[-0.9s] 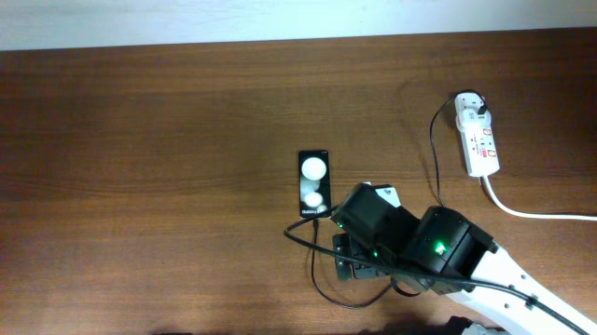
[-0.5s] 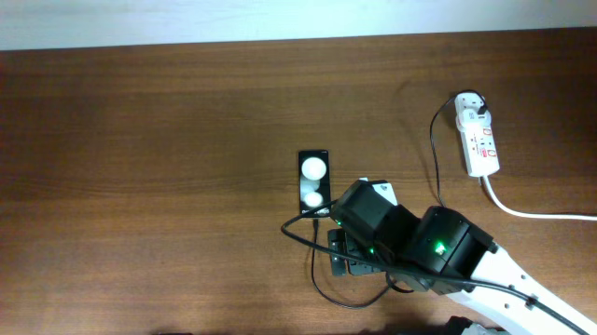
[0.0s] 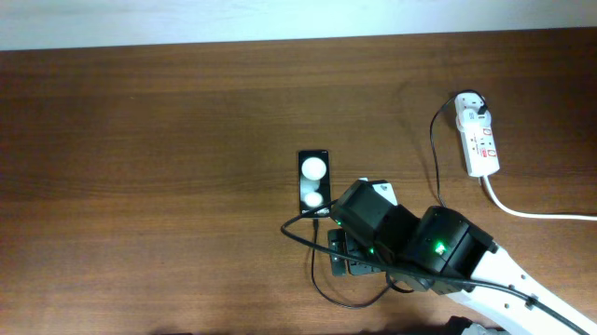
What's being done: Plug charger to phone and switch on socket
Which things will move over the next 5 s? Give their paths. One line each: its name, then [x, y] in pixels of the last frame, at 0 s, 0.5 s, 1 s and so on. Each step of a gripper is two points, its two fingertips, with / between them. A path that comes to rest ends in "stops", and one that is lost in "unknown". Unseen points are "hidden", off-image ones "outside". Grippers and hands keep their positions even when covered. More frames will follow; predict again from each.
robot's left gripper: outside [64, 298]/[132, 280] [150, 217]/[197, 209] [154, 215]/[202, 211] stops
robot's right gripper: [335, 250]/[388, 243] [331, 246]/[384, 240] [331, 246]/[384, 240] [342, 245]/[372, 241] [450, 208]/[451, 208] [530, 137]/[530, 137] [491, 129]/[491, 129] [483, 131]/[484, 131] [518, 135]/[519, 135] [422, 158]/[422, 158] [445, 193]/[507, 204]

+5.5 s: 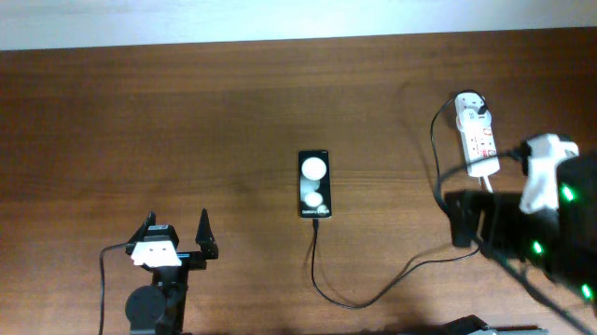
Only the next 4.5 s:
robot's right gripper: [445, 197]/[510, 199] [470, 278]/[528, 273] [419, 212]/[471, 204] [403, 205]/[454, 190] [395, 210]/[442, 197] stops

